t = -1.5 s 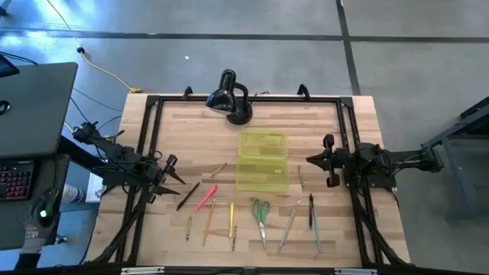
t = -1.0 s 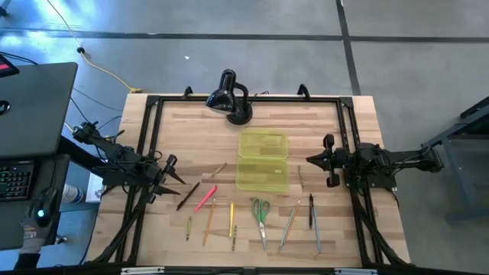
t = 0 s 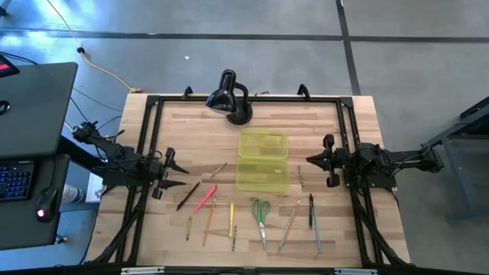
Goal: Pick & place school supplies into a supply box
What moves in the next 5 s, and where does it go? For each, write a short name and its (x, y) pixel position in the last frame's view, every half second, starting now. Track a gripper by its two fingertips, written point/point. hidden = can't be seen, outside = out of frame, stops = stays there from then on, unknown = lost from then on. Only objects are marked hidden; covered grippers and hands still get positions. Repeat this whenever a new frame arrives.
robot's left gripper: (189, 174)/(186, 185) (188, 178)/(183, 189) (190, 162)/(189, 173) (190, 163)/(189, 174) (190, 163)/(189, 174) (188, 159)/(187, 169) (182, 138)/(185, 145) (182, 138)/(186, 146) (186, 146)/(188, 154) (189, 144)/(193, 152) (199, 144)/(205, 152)
robot's right gripper: (306, 160)/(306, 160) (306, 160)/(306, 160) (306, 160)/(306, 160) (306, 160)/(306, 160) (306, 160)/(306, 160) (309, 153)/(309, 153) (311, 154)/(311, 154) (312, 151)/(312, 151) (315, 149)/(315, 149) (315, 140)/(315, 140) (319, 136)/(319, 136)

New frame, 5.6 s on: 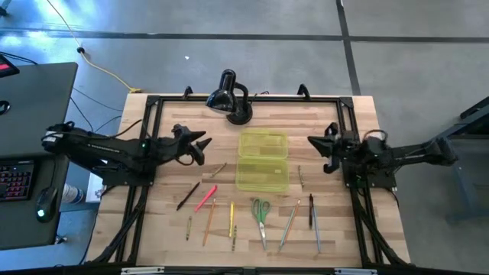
robot's right gripper: (306, 139)/(306, 139) (284, 145)/(284, 145) (286, 126)/(286, 126) (285, 131)/(285, 130) (285, 141)/(288, 137) (298, 174)/(302, 170) (300, 176)/(305, 173) (301, 177)/(306, 174) (301, 178)/(305, 175) (304, 176)/(304, 176) (296, 164)/(296, 164)

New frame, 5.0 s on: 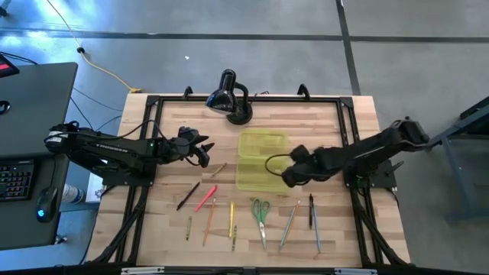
olive crayon: (219, 170) (219, 170) (219, 170) (219, 170) (219, 170) (219, 170) (219, 170) (219, 170) (223, 169) (228, 169) (233, 169)
robot's left gripper: (209, 137)/(215, 144) (209, 137)/(215, 144) (210, 138)/(215, 145) (210, 138)/(215, 145) (210, 154)/(214, 161) (212, 164)/(216, 172) (215, 165)/(220, 173) (218, 164)/(224, 171) (215, 166)/(221, 172) (218, 169)/(219, 169) (235, 169)/(235, 170)
robot's right gripper: (296, 164)/(296, 164) (266, 176)/(266, 176) (264, 180)/(264, 179) (262, 186)/(263, 183) (259, 167)/(260, 163) (258, 160)/(259, 156) (258, 160)/(259, 156) (257, 163)/(259, 159) (257, 164)/(258, 160) stops

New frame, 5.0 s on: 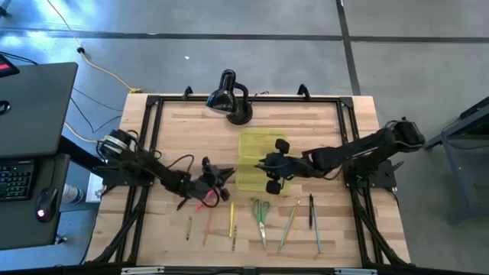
olive crayon: (233, 169) (257, 165) (259, 165) (261, 165) stops
robot's left gripper: (235, 169)/(235, 170) (256, 175)/(256, 176) (263, 178)/(263, 182) (262, 172)/(262, 176) (205, 145)/(208, 149) (187, 176)/(190, 179) (196, 184)/(199, 187) (195, 186)/(198, 189) (195, 183)/(198, 187) (198, 183)/(198, 184) (208, 180)/(208, 182)
robot's right gripper: (259, 167)/(260, 163) (265, 171)/(266, 166) (278, 164)/(280, 160) (278, 164)/(280, 160) (278, 164)/(280, 160) (277, 162)/(279, 159) (277, 163)/(279, 159) (277, 162)/(279, 158) (276, 161)/(278, 158) (276, 161)/(278, 157) (272, 162)/(274, 158)

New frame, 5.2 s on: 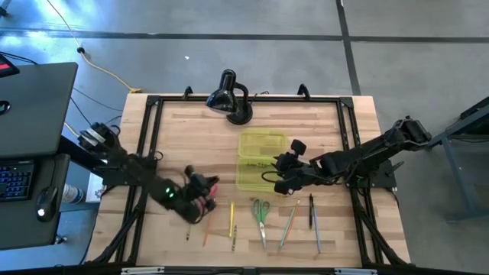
light blue pencil: (316, 229) (316, 229) (316, 229) (316, 229) (316, 229) (316, 229) (316, 229) (316, 229) (318, 229) (322, 228) (312, 207)
robot's left gripper: (220, 177)/(221, 178) (259, 171)/(259, 173) (274, 171)/(274, 173) (277, 175)/(278, 178) (276, 172)/(277, 177) (281, 166)/(282, 172) (281, 166)/(282, 173) (279, 167)/(280, 173) (280, 167)/(281, 173) (281, 168)/(281, 174) (272, 155)/(273, 162)
robot's right gripper: (272, 164)/(274, 160) (290, 164)/(293, 161) (292, 172)/(295, 169) (292, 173)/(294, 169) (294, 182)/(296, 178) (308, 200)/(311, 195) (322, 222)/(326, 218) (314, 221)/(318, 218) (315, 228)/(319, 225) (320, 222)/(320, 222) (314, 209)/(314, 209)

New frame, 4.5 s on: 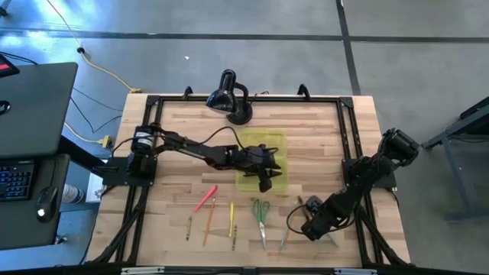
light blue pencil: (322, 228) (312, 207) hidden hidden hidden (268, 176) stops
robot's left gripper: (281, 168)/(281, 174) (272, 155)/(273, 162) (258, 148)/(258, 156) (254, 151)/(254, 158) (250, 153)/(250, 160) (247, 151)/(248, 157) stops
robot's right gripper: (320, 222)/(320, 222) (314, 209)/(314, 209) (276, 170)/(276, 170) (264, 170)/(264, 170) (266, 176)/(266, 176) (265, 178)/(266, 175) (263, 183)/(264, 180) (267, 177)/(267, 173) (294, 199)/(296, 196) (303, 220)/(305, 217) (303, 225)/(306, 222)

